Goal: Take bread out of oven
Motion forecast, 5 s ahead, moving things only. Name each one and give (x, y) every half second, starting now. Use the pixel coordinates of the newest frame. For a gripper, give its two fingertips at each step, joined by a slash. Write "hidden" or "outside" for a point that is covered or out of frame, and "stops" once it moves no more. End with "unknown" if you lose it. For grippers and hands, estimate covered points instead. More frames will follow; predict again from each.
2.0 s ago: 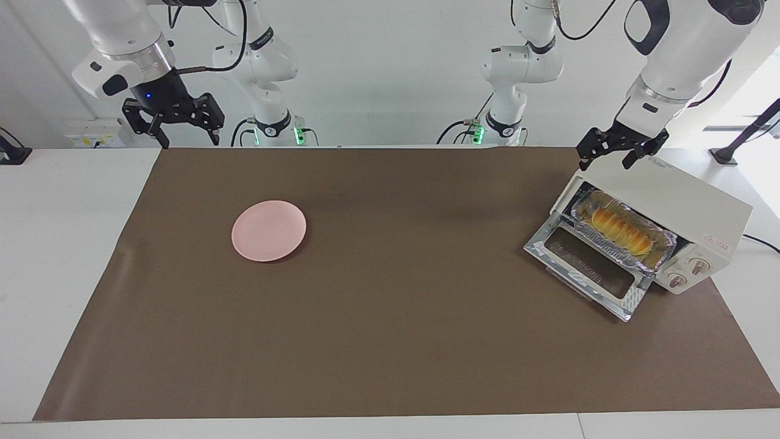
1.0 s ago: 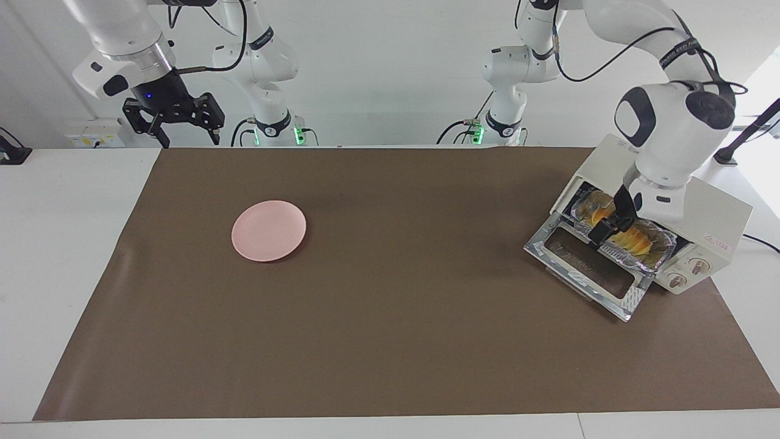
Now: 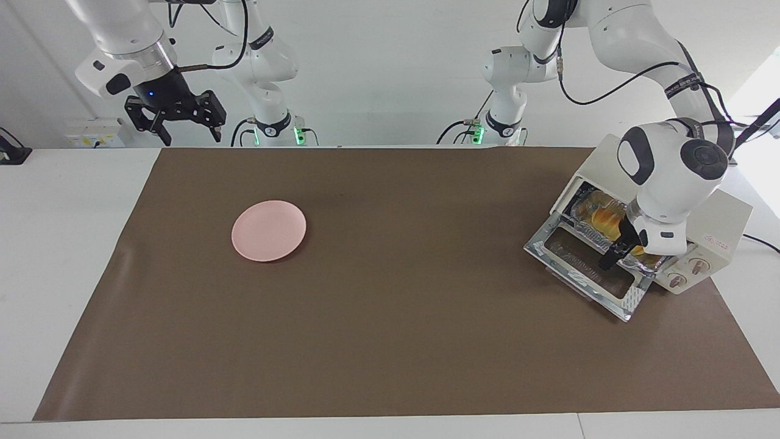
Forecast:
foil tray: (622, 229) (622, 229) (620, 232) (615, 236) (509, 262) (458, 264) (442, 260) (436, 259) stops
yellow bread loaf: (622, 232) (622, 232) (620, 234) (613, 238) (508, 268) (458, 268) (442, 264) stops
robot's left gripper: (609, 266)/(630, 244) (603, 266)/(622, 245) (599, 260)/(605, 253) (595, 260)/(596, 260) (477, 280)/(478, 280) (422, 271)/(422, 271) (418, 270)/(419, 270) (409, 277)/(430, 275) (544, 244)/(577, 231) (594, 174)/(628, 165) (581, 167)/(616, 160)
robot's right gripper: (170, 142)/(217, 139) (171, 142)/(217, 139) (171, 142)/(217, 138) (171, 142)/(217, 138) (171, 142)/(217, 138) (174, 144)/(220, 140) (192, 159)/(237, 154) (234, 175)/(276, 172) (279, 208)/(318, 207) (355, 236)/(392, 238) (386, 262)/(421, 266)

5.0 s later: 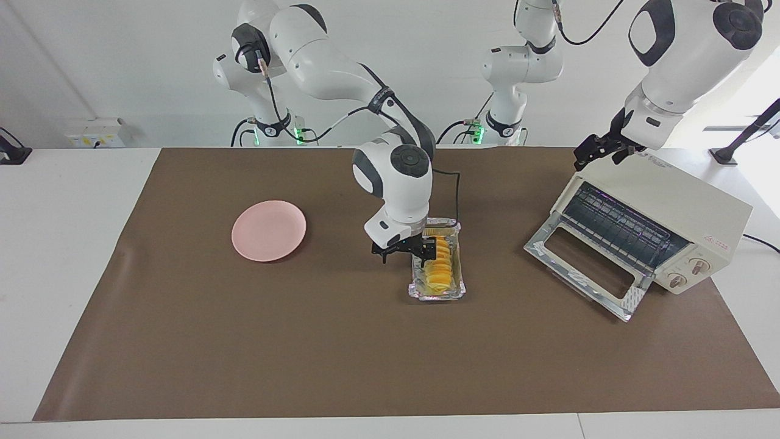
foil tray: (435, 259) (435, 259) (433, 259) (427, 260) (352, 275) (273, 307) (273, 311) (273, 311) (272, 311) (268, 309) (266, 306)
yellow bread loaf: (436, 263) (436, 263) (435, 264) (429, 265) (355, 280) (280, 312) (280, 315) (280, 315) (280, 314) (276, 304) (268, 269)
robot's right gripper: (385, 262)/(420, 265) (390, 268)/(423, 271) (401, 274)/(412, 275) (398, 277)/(399, 277) (315, 299)/(316, 299) (244, 332)/(245, 332) (246, 327)/(259, 326) (243, 318)/(282, 312) (262, 322)/(289, 317) (271, 317)/(277, 316) (263, 279)/(267, 279)

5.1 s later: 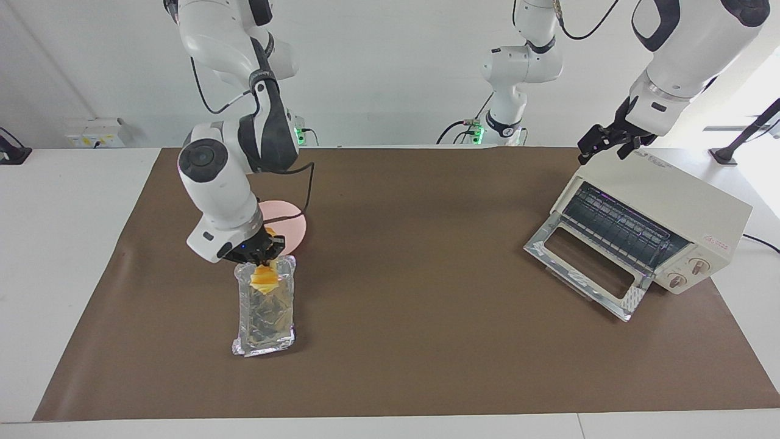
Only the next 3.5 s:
yellow bread loaf: (266, 261) (267, 226) (272, 215) (268, 219) stops
robot's right gripper: (261, 267)/(265, 266) (265, 223)/(269, 222) (271, 219)/(274, 218) (263, 219)/(279, 216) (224, 198)/(262, 192) (185, 146)/(230, 139) (166, 129)/(213, 123) (171, 143)/(216, 137)

